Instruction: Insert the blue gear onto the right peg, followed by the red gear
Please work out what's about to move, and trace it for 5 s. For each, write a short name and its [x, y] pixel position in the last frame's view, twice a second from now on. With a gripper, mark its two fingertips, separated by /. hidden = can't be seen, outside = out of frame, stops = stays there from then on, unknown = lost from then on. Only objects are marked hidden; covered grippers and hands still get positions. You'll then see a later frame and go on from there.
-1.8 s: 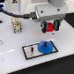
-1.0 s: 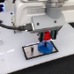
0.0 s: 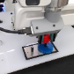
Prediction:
red gear: [47, 39] [46, 39] [46, 40] [46, 40] [47, 41] [48, 40] [48, 39] [48, 40] stops
gripper: [36, 45]/[47, 44] [35, 46]/[47, 45] [35, 46]/[46, 45] [35, 47]/[46, 45] [36, 48]/[48, 46] [37, 48]/[48, 46] [36, 46]/[48, 45] [35, 48]/[47, 46] [37, 47]/[49, 45] [36, 48]/[48, 47] [37, 45]/[49, 44]

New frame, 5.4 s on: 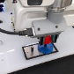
red gear: [48, 40] [47, 42] [49, 42] [50, 41] [50, 40] [49, 40] [49, 41] [48, 41] [48, 42] [48, 42] [49, 41]
gripper: [37, 46]/[48, 45] [36, 48]/[47, 47] [38, 48]/[49, 47] [39, 47]/[52, 46] [37, 49]/[49, 47] [38, 47]/[50, 46] [37, 47]/[49, 46] [36, 49]/[48, 48] [36, 50]/[48, 48] [37, 49]/[49, 47] [38, 48]/[49, 46]

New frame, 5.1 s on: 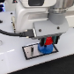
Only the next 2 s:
red gear: [49, 41] [48, 42] [48, 44] [48, 46] [47, 46]
gripper: [38, 47]/[50, 46] [37, 48]/[49, 47] [37, 50]/[48, 49] [36, 55]/[47, 53] [38, 54]/[49, 53]

